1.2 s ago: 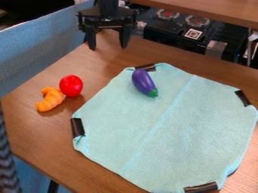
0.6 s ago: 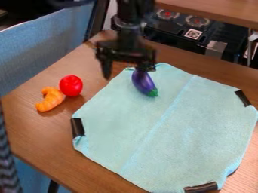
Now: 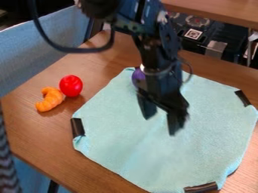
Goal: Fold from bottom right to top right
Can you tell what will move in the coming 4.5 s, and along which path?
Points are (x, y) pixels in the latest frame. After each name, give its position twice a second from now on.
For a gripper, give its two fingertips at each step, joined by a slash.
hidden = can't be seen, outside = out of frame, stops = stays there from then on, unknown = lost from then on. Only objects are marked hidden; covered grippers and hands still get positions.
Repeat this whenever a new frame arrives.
light blue cloth: (165, 127) (165, 127) (165, 127) (165, 127) (165, 127) (163, 130) (158, 121) (155, 112) (155, 97) (150, 93)
black robot gripper: (148, 118)/(173, 135) (163, 146)/(180, 177) (170, 162)/(185, 191) (177, 174)/(192, 191) (175, 181)/(182, 191) (174, 188)/(178, 191) (159, 143)/(163, 145) (141, 99)/(146, 100) (135, 72)/(139, 72) (131, 64)/(135, 65)

